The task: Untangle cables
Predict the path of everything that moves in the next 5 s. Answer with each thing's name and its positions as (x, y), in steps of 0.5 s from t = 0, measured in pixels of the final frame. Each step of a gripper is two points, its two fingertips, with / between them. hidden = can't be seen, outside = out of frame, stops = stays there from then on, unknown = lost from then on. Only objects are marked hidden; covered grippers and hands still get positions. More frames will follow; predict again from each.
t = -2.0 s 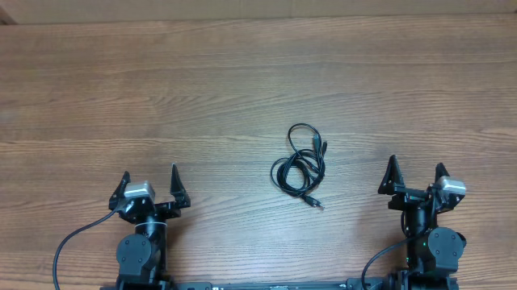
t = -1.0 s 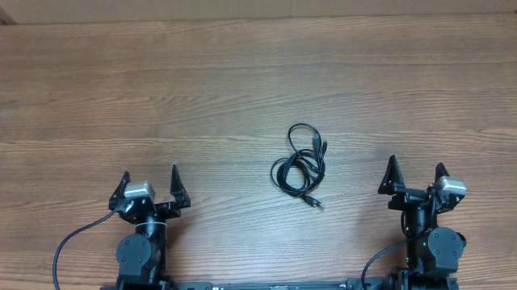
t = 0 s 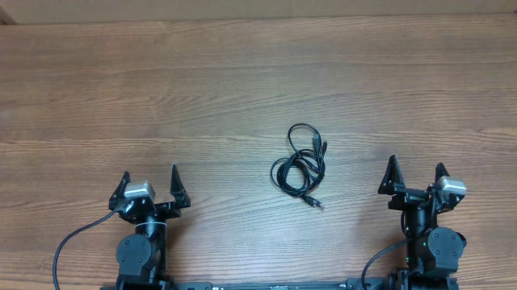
robot's left gripper: (131, 173)/(173, 167) (130, 177)/(174, 171) (124, 178)/(171, 173) (139, 138)/(187, 139) (227, 134)/(263, 152) (246, 138)/(280, 157) (264, 145)/(296, 167) (266, 157)/(294, 181) (271, 151)/(297, 174) (283, 148)/(298, 162) (286, 152)/(301, 166)

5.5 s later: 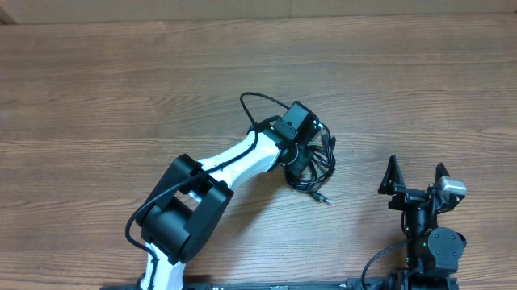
tangled black cable bundle: (311, 164) (321, 161) (330, 158) (335, 155) (339, 137) (346, 123) (357, 134) (360, 138) (361, 134) (365, 127) (360, 139)
robot's left gripper: (298, 159)/(299, 159) (314, 143)/(314, 143) (322, 161)/(322, 161) (320, 167)/(320, 167) (324, 151)/(324, 151) (331, 135)/(331, 135) (346, 148)/(346, 148) (346, 152)/(346, 152) (347, 151)/(348, 151) (344, 128)/(344, 128) (334, 120)/(334, 120)
robot's right gripper: (394, 157)/(436, 164) (394, 157)/(436, 164) (394, 157)/(436, 164) (372, 162)/(400, 163) (368, 156)/(383, 162) (343, 151)/(355, 157) (345, 145)/(358, 154) (351, 145)/(354, 147) (362, 157)/(362, 157) (376, 159)/(376, 159) (378, 158)/(378, 158)

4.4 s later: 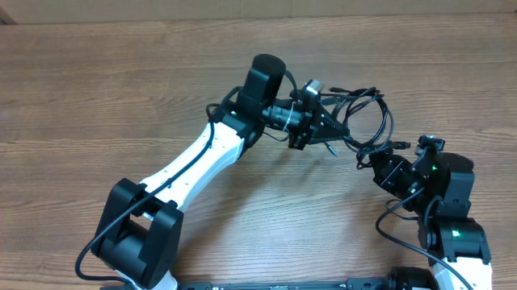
tangled black cable bundle: (365, 125) (360, 138) (356, 150) (352, 157) (348, 156) (348, 156) (349, 155) (347, 137) (347, 116) (365, 109) (387, 115)
robot's left gripper: (348, 132)/(348, 132) (337, 123)/(337, 123) (299, 90)/(299, 90) (311, 131)/(324, 129) (331, 152)/(343, 187) (326, 139)/(341, 170) (332, 145)/(346, 170) (341, 153)/(341, 153) (323, 116)/(323, 116) (347, 108)/(347, 108) (372, 127)/(372, 127)
robot's right gripper: (375, 159)/(375, 159) (378, 159)/(378, 159) (397, 175)/(397, 175) (395, 173)/(395, 173) (380, 160)/(380, 160) (381, 164)/(381, 164) (383, 165)/(383, 165) (382, 164)/(385, 168) (360, 147)/(365, 153) (373, 127)/(358, 155) (380, 119)/(371, 132)

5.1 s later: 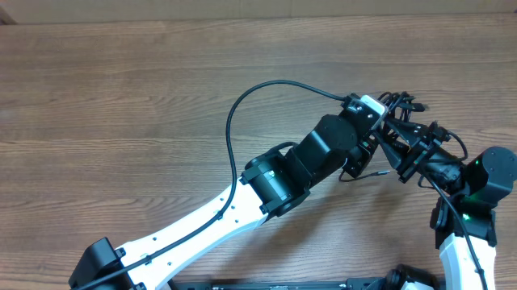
tangled black cable bundle: (392, 117) (392, 113) (392, 109) (377, 108) (356, 107) (328, 126) (321, 163) (322, 167) (318, 168) (319, 154) (324, 155)
robot's left gripper: (372, 127)/(373, 127) (366, 123)/(366, 123) (368, 115)/(368, 115) (363, 80)/(363, 80) (343, 82)/(343, 82) (301, 116)/(301, 116) (307, 157)/(307, 157) (310, 163)/(310, 163) (304, 156)/(304, 157) (307, 149)/(307, 149) (307, 144)/(307, 144)
robot's right gripper: (380, 120)/(373, 129) (378, 124)/(378, 124) (373, 134)/(373, 134) (368, 144)/(368, 144) (371, 140)/(363, 146) (393, 99)/(393, 98) (370, 134)/(390, 123) (334, 192)/(341, 157) (332, 195)/(339, 154) (332, 188)/(339, 148) (335, 170)/(335, 167)

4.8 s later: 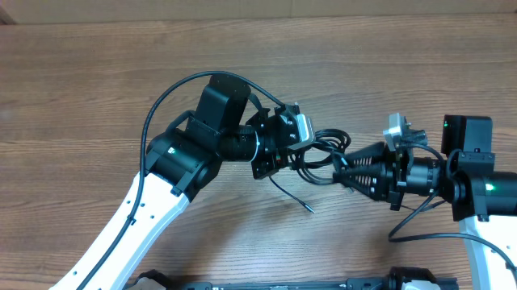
tangled black cable bundle: (319, 157) (331, 151) (321, 140) (344, 102) (358, 106) (339, 122) (322, 144) (330, 144) (344, 147) (344, 150) (340, 151)
robot's left gripper: (307, 145)/(307, 146) (315, 147)/(315, 147) (309, 135)/(309, 135) (327, 105)/(327, 106) (343, 113)/(343, 113) (318, 96)/(319, 97) (308, 111)/(308, 111) (332, 127)/(332, 127) (350, 129)/(350, 129) (354, 138)/(354, 138) (358, 133)/(358, 135)
robot's right gripper: (334, 173)/(335, 165) (347, 144)/(347, 144) (363, 134)/(386, 143) (342, 121)/(355, 142) (349, 130)/(349, 131) (359, 157)/(359, 157) (383, 151)/(411, 186) (344, 153)/(372, 164) (336, 153)/(350, 152) (339, 145)/(347, 143) (340, 145)/(340, 145)

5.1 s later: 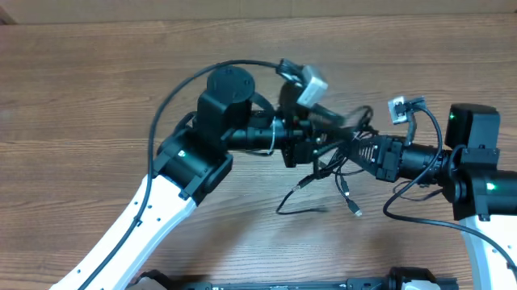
tangled black cable bundle: (339, 151) (331, 140) (332, 137) (315, 130) (338, 116) (358, 113) (366, 113) (366, 114) (344, 105) (322, 97) (310, 85)
robot's left gripper: (346, 123)/(352, 134) (287, 125)/(320, 143) (308, 140)/(321, 152) (314, 137)/(314, 137) (335, 123)/(336, 123) (350, 127)/(350, 128) (358, 127)/(358, 128) (349, 122)/(349, 122) (309, 109)/(309, 109) (287, 91)/(287, 92) (300, 85)/(301, 85)
robot's right gripper: (341, 148)/(341, 148) (347, 146)/(347, 146) (344, 143)/(344, 143) (337, 141)/(350, 150) (340, 127)/(347, 147) (343, 123)/(344, 131) (343, 123)/(343, 131) (344, 125)/(344, 125) (343, 122)/(343, 122) (340, 129)/(340, 129) (342, 125)/(354, 150)

